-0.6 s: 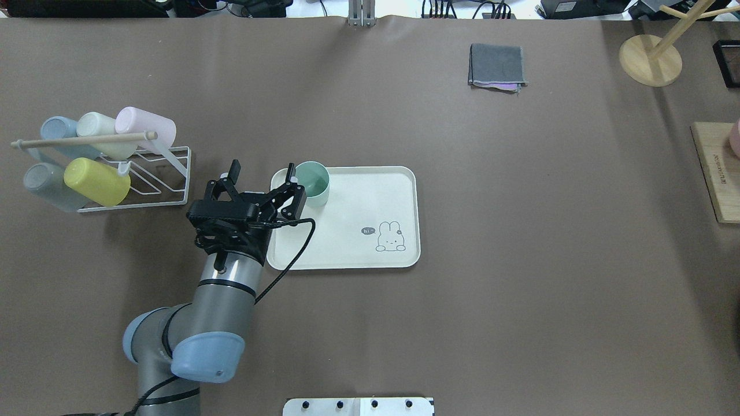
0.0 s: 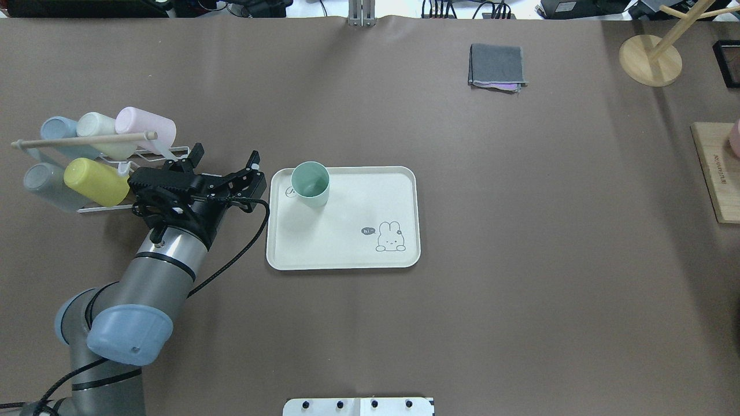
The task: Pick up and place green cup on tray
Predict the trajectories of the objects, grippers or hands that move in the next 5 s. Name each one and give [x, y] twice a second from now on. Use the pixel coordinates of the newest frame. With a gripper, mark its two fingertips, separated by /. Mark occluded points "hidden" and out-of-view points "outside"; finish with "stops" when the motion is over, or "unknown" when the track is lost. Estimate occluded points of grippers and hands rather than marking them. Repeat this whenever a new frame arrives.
robot's left gripper: [201, 147]/[253, 154] [187, 133]/[238, 141] [155, 98]/[206, 106] [77, 40]/[128, 44] outside/[18, 9] outside outside outside outside outside outside

